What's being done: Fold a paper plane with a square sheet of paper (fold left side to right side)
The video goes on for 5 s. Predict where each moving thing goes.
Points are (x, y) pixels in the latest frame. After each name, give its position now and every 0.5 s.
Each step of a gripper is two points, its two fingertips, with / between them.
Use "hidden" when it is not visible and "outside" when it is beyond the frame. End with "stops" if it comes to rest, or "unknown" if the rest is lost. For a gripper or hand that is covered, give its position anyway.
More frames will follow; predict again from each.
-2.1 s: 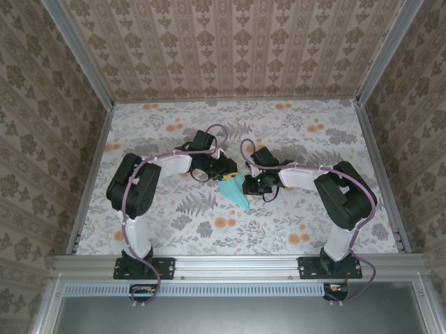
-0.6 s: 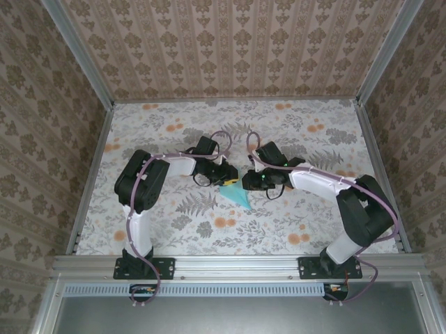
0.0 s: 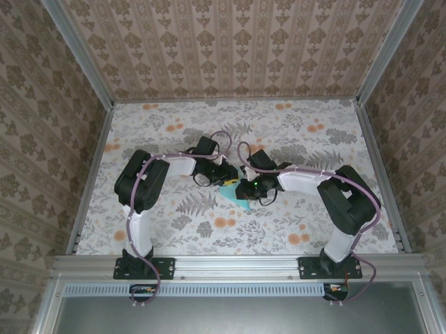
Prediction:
robot's right gripper: (235, 197)/(238, 197) (237, 199)/(240, 199) (238, 200)/(241, 200) (241, 202)/(244, 201) (241, 199)/(247, 198) (244, 204)/(249, 203) (245, 204)/(246, 204) (243, 205)/(243, 205) (246, 204)/(250, 205) (232, 201)/(238, 200) (235, 202)/(241, 201)

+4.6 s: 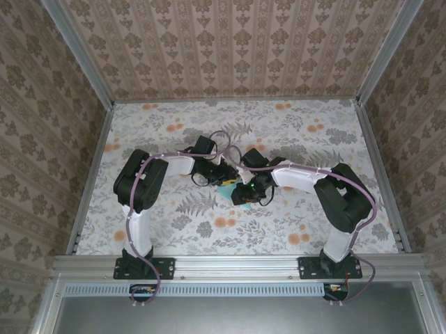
robot's left gripper: (234, 180)/(238, 178) (234, 180)/(238, 178) (234, 180)/(237, 179) (234, 180)/(237, 178) (234, 180)/(237, 178) (234, 180)/(237, 178) (234, 180)/(237, 178) (234, 180)/(237, 178) (232, 173)/(236, 172) (242, 188)/(244, 187) (241, 190)/(243, 189)
robot's right gripper: (233, 203)/(239, 202) (236, 202)/(243, 202) (239, 204)/(245, 203) (244, 205)/(246, 205) (247, 208)/(248, 208) (254, 213)/(254, 213) (243, 199)/(243, 199) stops

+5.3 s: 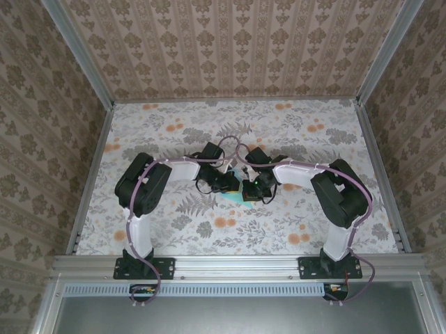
light blue folded paper: (232, 186) (232, 186) (232, 185) (231, 185) (233, 186) (235, 186) (234, 181) (229, 156) (228, 139) (231, 144) (233, 146)
robot's left gripper: (240, 189)/(241, 189) (235, 184)/(236, 184) (225, 175)/(226, 175) (213, 166)/(215, 166) (200, 155)/(207, 152) (222, 177)/(230, 173) (234, 168)/(236, 167) (224, 132)/(224, 132) (225, 122)/(225, 122) (227, 126)/(227, 126) (215, 133)/(221, 129)
robot's right gripper: (245, 200)/(245, 200) (245, 200)/(245, 200) (245, 200)/(245, 200) (245, 200)/(245, 200) (241, 194)/(247, 194) (244, 175)/(256, 176) (249, 170)/(265, 174) (252, 166)/(263, 171) (239, 164)/(243, 168) (240, 150)/(241, 152) (243, 154)/(244, 154)

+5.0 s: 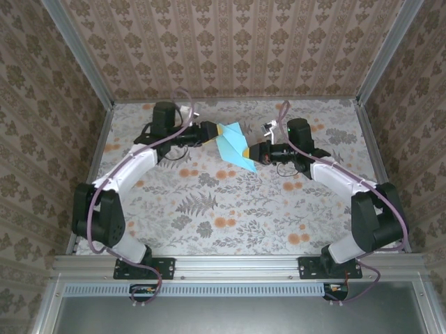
light blue folded paper: (233, 146) (236, 156) (237, 175) (238, 182) (238, 182) (239, 182) (239, 183) (241, 186) (242, 188) (244, 190) (244, 182)
robot's left gripper: (216, 133)/(222, 129) (172, 140)/(182, 134) (169, 142)/(179, 136) (172, 146)/(182, 140) (206, 163)/(216, 157) (230, 172)/(235, 169) (234, 170)/(234, 170) (235, 172)/(235, 172) (235, 175)/(235, 175) (227, 173)/(235, 172) (230, 175)/(243, 182)
robot's right gripper: (243, 154)/(243, 154) (244, 165)/(245, 165) (243, 179)/(243, 177) (234, 198)/(241, 188) (247, 185)/(267, 177) (258, 170)/(278, 173) (254, 173)/(265, 175) (245, 171)/(251, 172) (247, 172)/(249, 173) (252, 175)/(252, 175) (253, 168)/(253, 168)

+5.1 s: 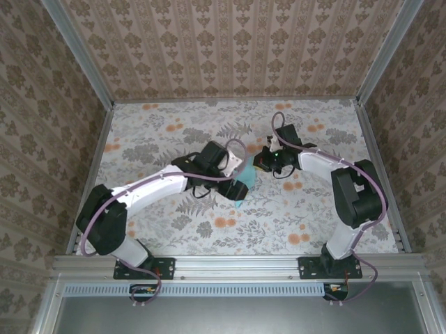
light blue folded paper: (244, 180) (243, 181) (243, 181) (243, 181) (243, 179) (242, 177) (241, 175) (240, 174) (239, 173) (239, 173) (235, 173)
robot's left gripper: (233, 183)/(247, 190) (237, 187)/(252, 196) (237, 188)/(248, 195) (240, 191)/(244, 193) (243, 189)/(243, 190) (249, 185)/(249, 185) (244, 183)/(244, 183) (241, 183)/(241, 183) (238, 183)/(238, 183) (237, 184)/(237, 184) (234, 185)/(236, 183)
robot's right gripper: (252, 164)/(252, 164) (250, 163)/(250, 163) (250, 165)/(250, 165) (249, 166)/(249, 166) (251, 156)/(259, 159) (261, 168)/(272, 172) (251, 174)/(261, 176) (246, 173)/(255, 176) (241, 174)/(250, 178) (237, 171)/(244, 174) (238, 172)/(245, 175)

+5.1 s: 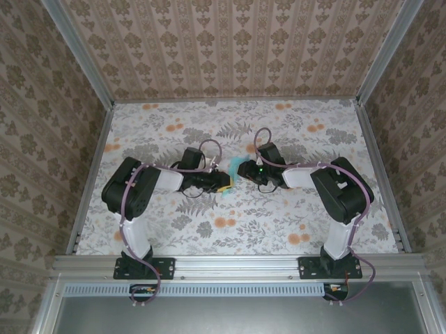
light blue folded paper: (234, 173) (227, 166) (227, 166) (225, 166) (225, 166) (229, 169) (234, 173) (240, 182) (243, 184) stops
robot's left gripper: (232, 184)/(234, 182) (230, 176)/(234, 173) (217, 167)/(225, 165) (215, 166)/(222, 163) (218, 166)/(222, 165) (219, 166)/(223, 165) (224, 168)/(230, 168) (220, 161)/(232, 165) (240, 189)/(254, 198) (237, 189)/(249, 197) (241, 195)/(243, 196)
robot's right gripper: (238, 172)/(245, 175) (238, 172)/(245, 175) (237, 172)/(244, 175) (236, 171)/(243, 175) (229, 167)/(237, 171) (230, 157)/(238, 162) (235, 153)/(236, 154) (245, 164)/(245, 164) (249, 167)/(249, 167) stops

